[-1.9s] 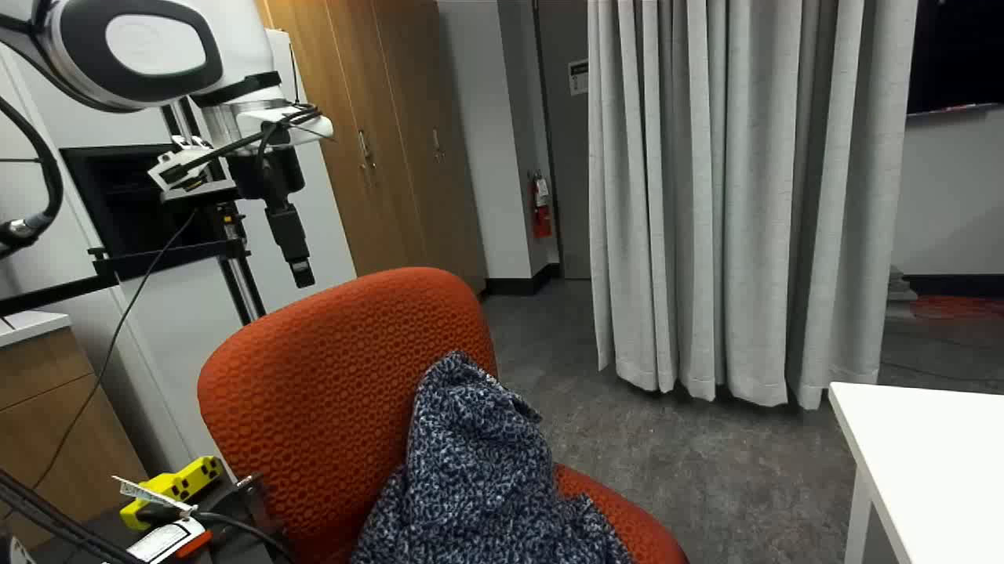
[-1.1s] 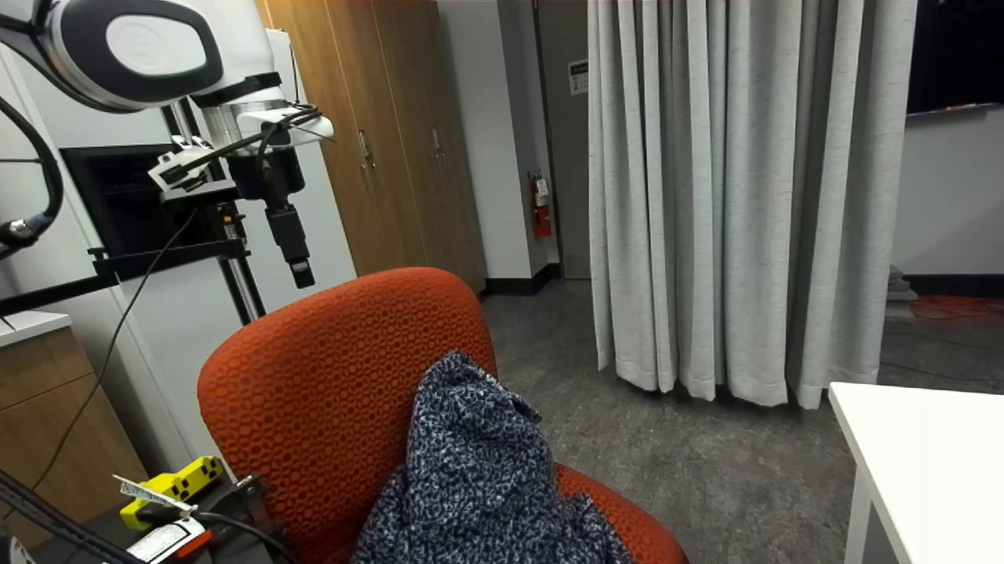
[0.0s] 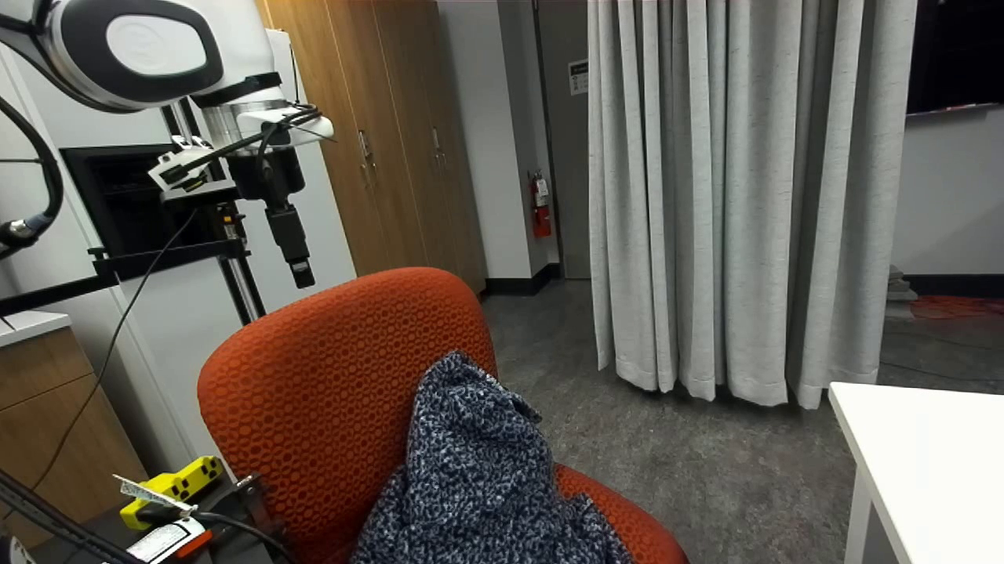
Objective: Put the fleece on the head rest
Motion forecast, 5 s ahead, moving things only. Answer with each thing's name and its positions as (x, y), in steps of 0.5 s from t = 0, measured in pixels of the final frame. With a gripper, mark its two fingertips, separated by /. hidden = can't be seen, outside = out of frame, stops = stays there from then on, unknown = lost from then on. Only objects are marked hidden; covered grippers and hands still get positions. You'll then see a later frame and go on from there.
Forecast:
blue-gray speckled fleece: (480, 487) (480, 487) (480, 487) (480, 487) (480, 487) (480, 487) (480, 487) (480, 490) (480, 493) (475, 471) (467, 441)
gripper: (306, 286)/(298, 266) (310, 287)/(302, 267) (339, 309)/(325, 290) (355, 328)/(334, 310) (374, 333)/(347, 316) (426, 369)/(389, 352) (441, 370)/(402, 355) (466, 398)/(425, 384) (469, 409)/(443, 399) (457, 383)/(453, 381) (434, 303)/(430, 302)

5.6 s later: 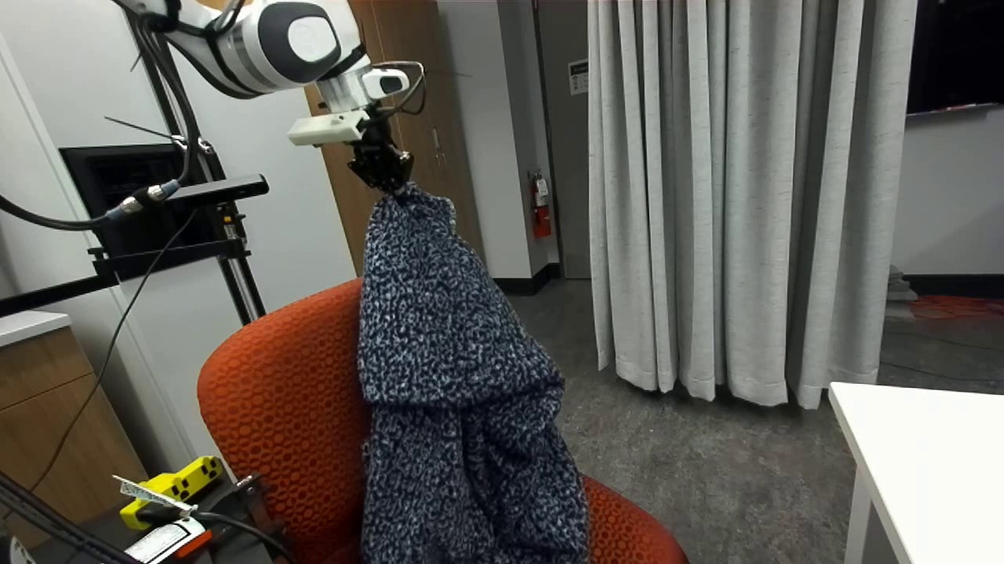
blue-gray speckled fleece: (458, 404) (450, 370) (442, 336) (436, 319) (437, 365) (433, 379) (428, 387) stops
gripper: (402, 208)/(398, 208) (387, 149)/(383, 150) (347, 92)/(343, 93) (323, 84)/(319, 84) (318, 175)/(315, 175) (276, 254)/(274, 252) (263, 297)/(252, 290) (270, 302)/(245, 286) (271, 287)/(244, 272) (275, 249)/(245, 242) (322, 206)/(290, 207)

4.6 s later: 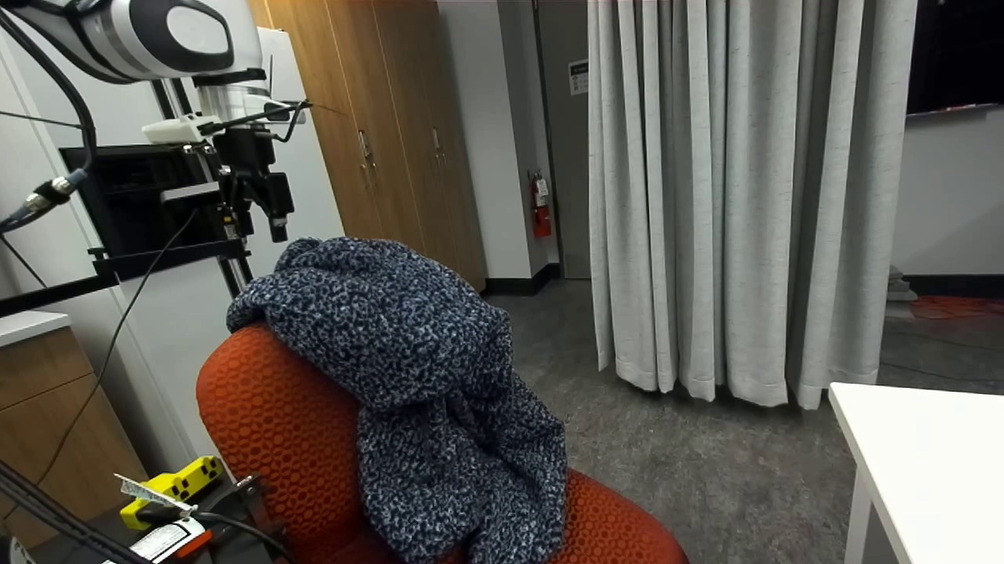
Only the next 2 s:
gripper: (280, 241)/(249, 236) (330, 194)/(298, 195) (344, 159)/(314, 161) stops

